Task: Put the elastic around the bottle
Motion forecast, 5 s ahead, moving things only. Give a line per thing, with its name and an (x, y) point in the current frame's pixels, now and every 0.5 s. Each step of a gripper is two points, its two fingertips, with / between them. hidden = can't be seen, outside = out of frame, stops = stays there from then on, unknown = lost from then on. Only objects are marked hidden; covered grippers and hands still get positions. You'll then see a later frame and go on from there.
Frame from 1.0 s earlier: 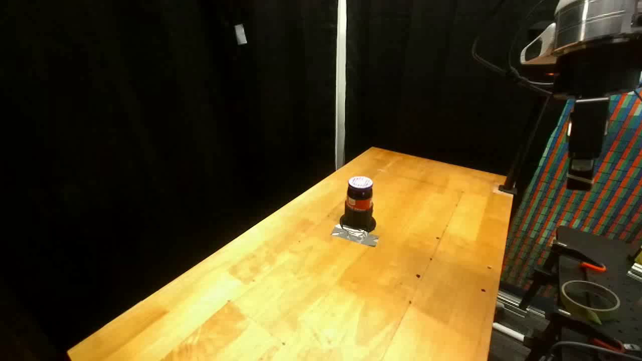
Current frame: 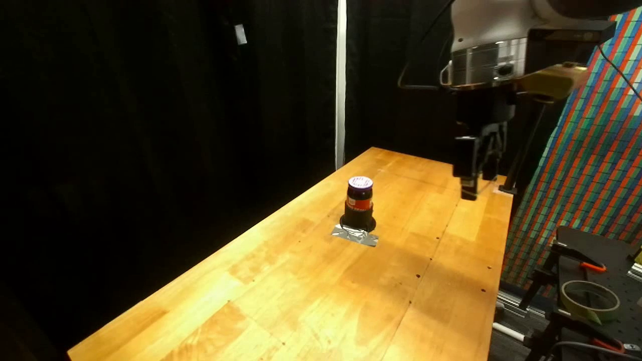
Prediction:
thin rubber band: (480, 185) (392, 165) (357, 166) (362, 173) (356, 182) (355, 183) (356, 182) (358, 184) (360, 187) (365, 197) (361, 199)
gripper: (490, 179)/(472, 198) (406, 164)/(376, 174) (373, 167)/(344, 174) (379, 170)/(354, 180) (370, 181)/(345, 190) (369, 184)/(344, 192) (370, 181)/(345, 188) (372, 181)/(347, 188) (372, 188)/(347, 192) (384, 196)/(360, 203) (376, 201)/(361, 206)

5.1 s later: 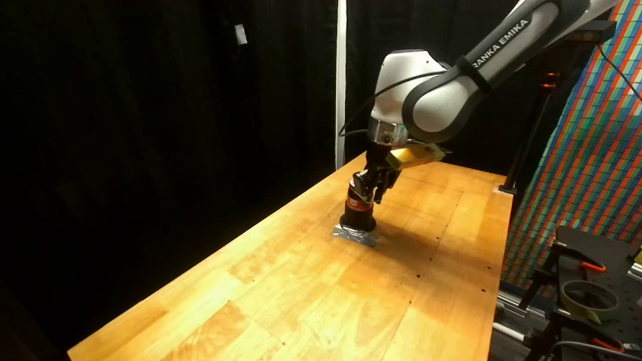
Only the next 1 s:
gripper: (376, 202)/(364, 206) (375, 200)/(374, 201) (375, 180)/(373, 180)

